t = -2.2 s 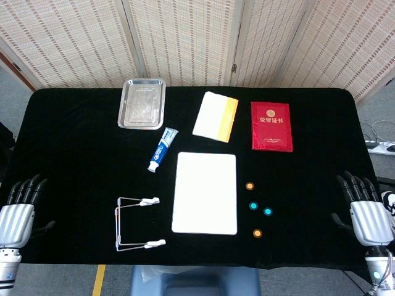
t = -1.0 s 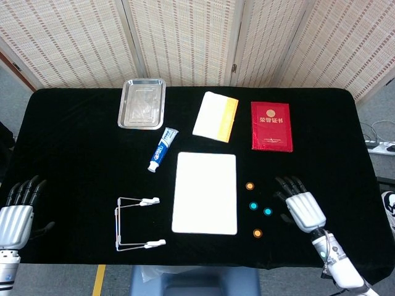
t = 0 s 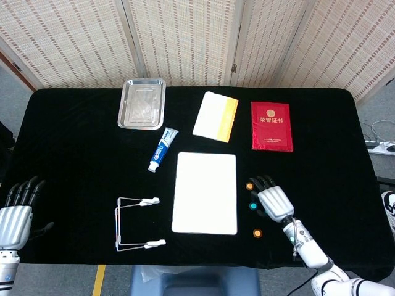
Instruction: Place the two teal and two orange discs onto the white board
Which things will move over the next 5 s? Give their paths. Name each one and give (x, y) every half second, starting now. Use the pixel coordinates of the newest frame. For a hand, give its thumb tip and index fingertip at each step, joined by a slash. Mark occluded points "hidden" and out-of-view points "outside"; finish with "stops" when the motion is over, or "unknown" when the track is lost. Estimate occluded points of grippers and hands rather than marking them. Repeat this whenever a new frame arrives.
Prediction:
teal disc: (253, 206) (252, 205) (252, 205) (228, 202) (207, 207) (204, 211) stops
right hand: (257, 211)/(252, 199) (255, 210)/(251, 200) (254, 209)/(251, 199) (232, 207)/(226, 197) (211, 211)/(204, 202) (215, 211)/(203, 195) (241, 211)/(229, 193) (274, 215)/(269, 203) (271, 217)/(267, 205) (270, 217)/(266, 207) (268, 217)/(263, 207)

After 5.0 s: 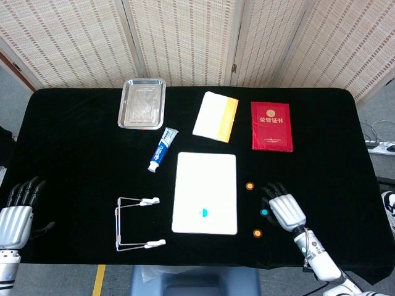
teal disc: (264, 212) (229, 213) (218, 211) (215, 212) stops
orange disc: (257, 233) (257, 233) hidden hidden (257, 233) (257, 233) (257, 233) (257, 233) (253, 227) (232, 202) (210, 192)
right hand: (268, 217)/(263, 207) (233, 218)/(226, 208) (222, 215)/(215, 207) (219, 216)/(209, 203) (242, 217)/(232, 204) (254, 227)/(245, 215) (262, 239)/(254, 228) (261, 238)/(254, 227) (257, 232)/(250, 222) (235, 207)/(229, 197) (213, 197)/(206, 188)

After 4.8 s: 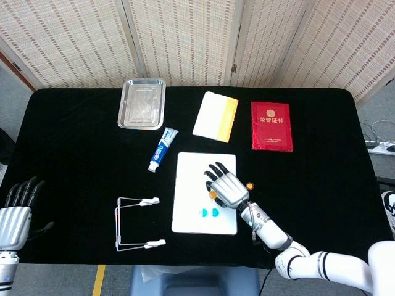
orange disc: (213, 194) (205, 189) stops
orange disc: (249, 186) (249, 186) (249, 186) (249, 186) (249, 186) (250, 186) (249, 187) (234, 189) (217, 190) stops
right hand: (217, 199)/(209, 190) (209, 194)/(202, 185) (207, 192)/(194, 175) (240, 191)/(231, 176) (254, 192)/(247, 179) (254, 192)/(249, 181) (253, 192)/(249, 182) (238, 194)/(233, 184) (221, 194)/(215, 185) (219, 194)/(210, 180) (242, 180)/(235, 160)

